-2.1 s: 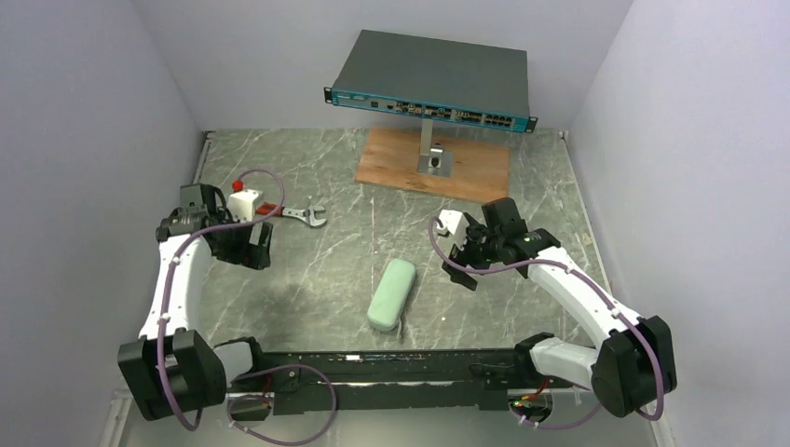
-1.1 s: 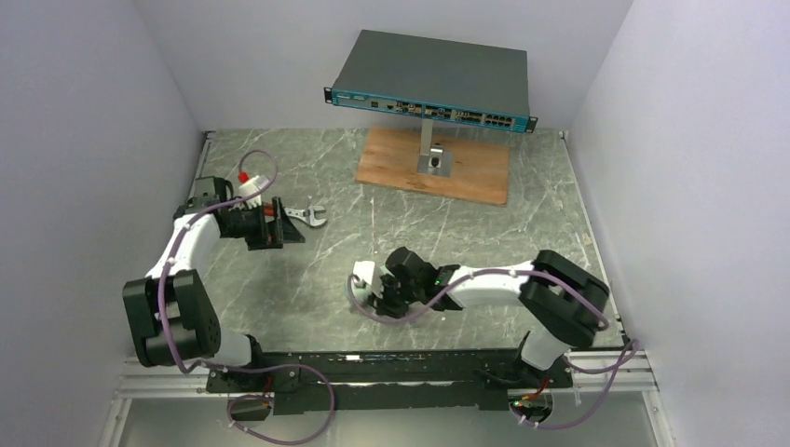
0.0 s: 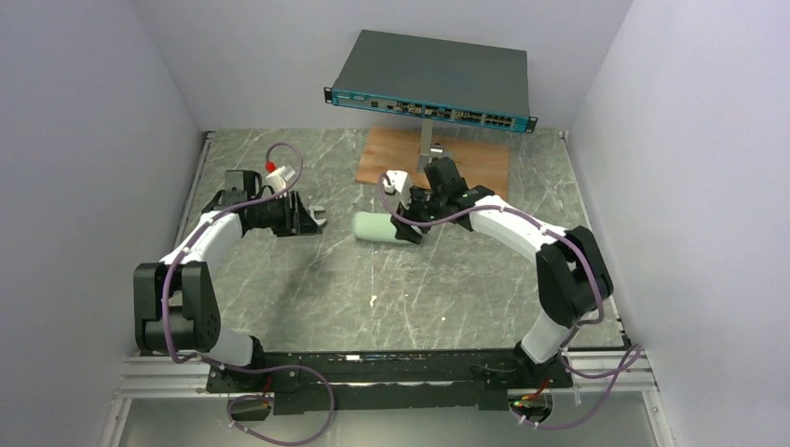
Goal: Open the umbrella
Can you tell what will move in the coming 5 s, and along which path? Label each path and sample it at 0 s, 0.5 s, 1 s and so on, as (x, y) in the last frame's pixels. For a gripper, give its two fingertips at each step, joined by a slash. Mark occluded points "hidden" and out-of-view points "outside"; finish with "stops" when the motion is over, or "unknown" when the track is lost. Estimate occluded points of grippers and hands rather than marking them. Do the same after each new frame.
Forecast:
mint green zip case: (388, 227) (388, 226) (394, 239) (405, 261) stops
robot's left gripper: (314, 231)/(321, 231) (304, 228)/(316, 228) (308, 227)/(318, 250) (351, 275)/(346, 287) (370, 259)/(367, 267) (378, 248)/(374, 256) (383, 246)/(377, 256) (382, 252)/(381, 254) (380, 253)/(372, 264) (380, 255)/(379, 258) (381, 253)/(381, 253)
robot's right gripper: (395, 237)/(403, 215) (383, 225)/(389, 204) (400, 246)/(395, 233) (419, 266)/(410, 253) stops

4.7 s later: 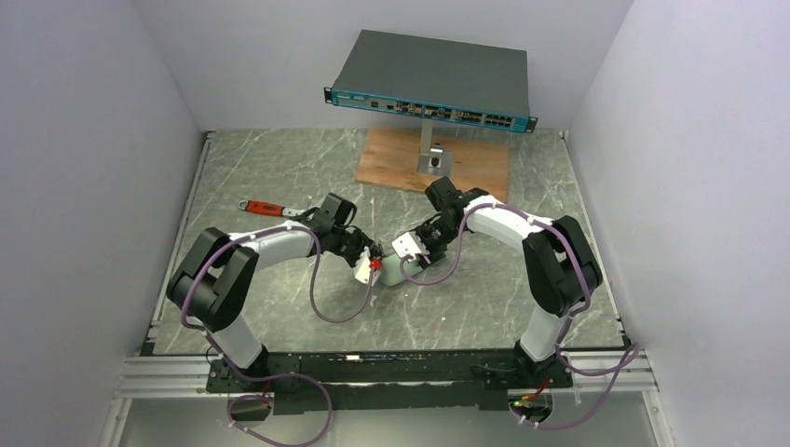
mint green zip case: (406, 263) (406, 263) (405, 262) (406, 263) (406, 263) (406, 263) (406, 262) (405, 262) (406, 258) (420, 251) (421, 253)
robot's left gripper: (382, 252)/(380, 254) (378, 256)/(378, 256) (367, 277)/(367, 277) (375, 253)/(369, 265) (381, 249)/(377, 257) (381, 252)/(378, 258) (384, 252)/(383, 253) (380, 255)/(380, 255) (372, 265)/(372, 265) (381, 244)/(381, 244) (384, 249)/(384, 249)
robot's right gripper: (418, 265)/(409, 252) (418, 265)/(409, 252) (418, 263)/(410, 250) (419, 264)/(411, 251) (419, 264)/(410, 250) (419, 264)/(410, 250) (419, 264)/(410, 250) (419, 264)/(410, 250) (416, 261)/(410, 247) (421, 254)/(424, 241) (419, 251)/(426, 243)

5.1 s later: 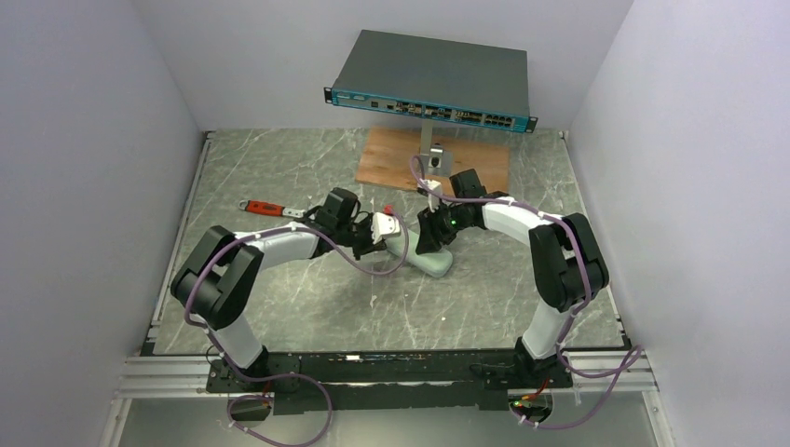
mint green zip case: (421, 253) (421, 254) (412, 250) (410, 249) (409, 251) (409, 239) (407, 235) (406, 235) (405, 232) (406, 233) (409, 239)
robot's left gripper: (386, 249)/(386, 249) (389, 246)/(389, 246) (390, 234)/(390, 234) (390, 239)/(390, 239) (395, 268)/(395, 268) (391, 248)/(391, 248) (387, 245)/(387, 245) (388, 242)/(388, 242) (383, 248)/(383, 248) (379, 255)/(379, 255) (372, 238)/(372, 238)
robot's right gripper: (418, 250)/(426, 243) (426, 258)/(438, 248) (428, 252)/(438, 239) (415, 246)/(422, 246) (417, 246)/(418, 246) (426, 262)/(437, 256) (440, 259)/(436, 226) (424, 247)/(407, 218) (417, 238)/(409, 227) (415, 241)/(409, 228) (412, 260)/(413, 233)

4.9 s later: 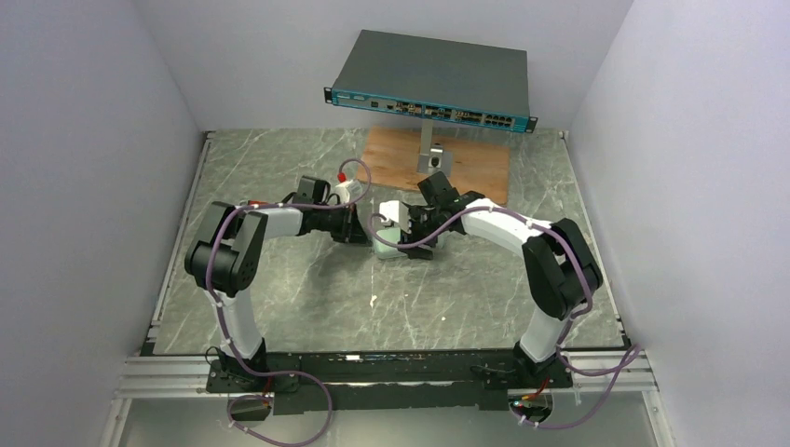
mint green zip case: (409, 240) (409, 238) (410, 236) (409, 237) (410, 239) (411, 240) (412, 240) (408, 245) (398, 252) (388, 263) (386, 265)
robot's left gripper: (371, 243)/(371, 243) (374, 231)/(374, 231) (371, 241)/(371, 241) (377, 240)/(377, 240) (378, 233)/(378, 233) (389, 242)/(389, 242) (400, 246)/(400, 246) (400, 248)/(402, 249) (346, 221)/(363, 232) (335, 219)/(351, 239) (332, 221)/(348, 243)
robot's right gripper: (409, 258)/(409, 233) (411, 252)/(413, 225) (412, 236)/(413, 233) (407, 236)/(408, 234) (409, 241)/(415, 234) (405, 240)/(412, 236) (405, 238)/(412, 235) (405, 239)/(413, 236) (393, 254)/(404, 243) (399, 256)/(403, 250) (387, 271)/(396, 256)

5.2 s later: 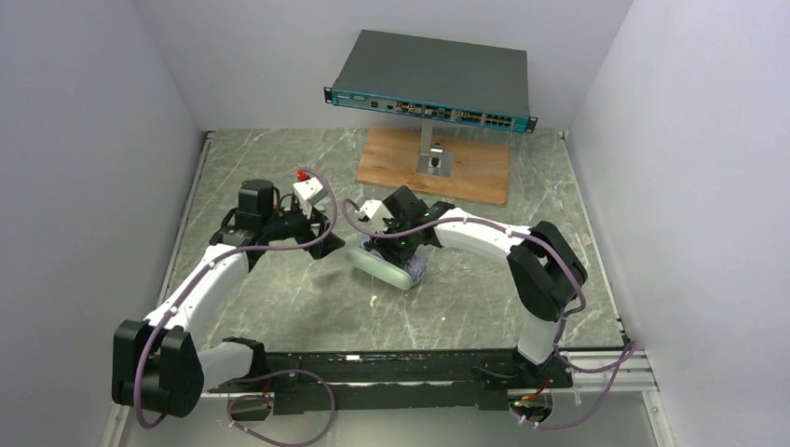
mint green zip case: (385, 263) (435, 256) (519, 260) stops
lavender folding umbrella: (394, 257) (443, 249) (518, 223) (439, 237) (450, 262) (418, 219) (390, 220) (377, 220) (375, 221) (371, 230) (369, 238)
robot's left gripper: (326, 219)/(344, 242) (311, 215)/(333, 237) (311, 213)/(333, 233) (298, 206)/(324, 227) (295, 218)/(320, 242) (319, 212)/(333, 225) (330, 223)/(341, 227) (338, 222)/(345, 224) (344, 228)/(350, 230) (346, 227)/(348, 228) (339, 231)/(342, 237)
robot's right gripper: (389, 265)/(396, 254) (447, 249)/(447, 249) (521, 217)/(522, 216) (440, 228)/(441, 227) (474, 265)/(475, 265) (418, 221)/(418, 220) (392, 225)/(392, 224) (381, 228)/(382, 227) (382, 226)/(382, 225) (380, 255)/(386, 215) (374, 245)/(382, 204)

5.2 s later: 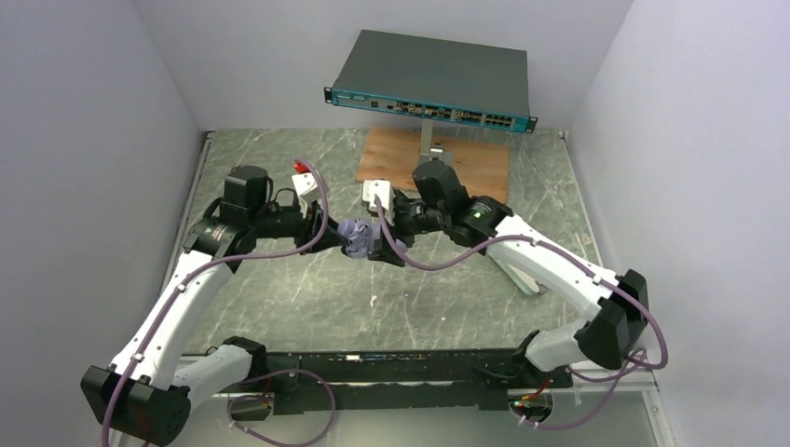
lavender folding umbrella: (369, 240) (376, 240) (377, 239) (384, 237) (374, 225) (370, 221) (367, 217) (364, 216) (371, 233) (370, 220) (359, 194)
robot's left gripper: (343, 232)/(346, 238) (341, 226)/(344, 233) (328, 195)/(341, 223) (329, 179)/(341, 203) (344, 190)/(349, 206) (343, 170)/(346, 175) (343, 171)/(344, 174) (326, 146)/(328, 149) (260, 70)/(274, 91) (288, 168)/(304, 187) (302, 140)/(314, 157)
robot's right gripper: (369, 256)/(372, 216) (377, 246)/(377, 238) (382, 247)/(381, 238) (380, 245)/(381, 237) (369, 234)/(369, 226) (361, 229)/(362, 222) (359, 229)/(360, 222) (358, 226)/(357, 217) (390, 285)/(389, 279) (368, 228)/(369, 222) (352, 201)/(352, 196)

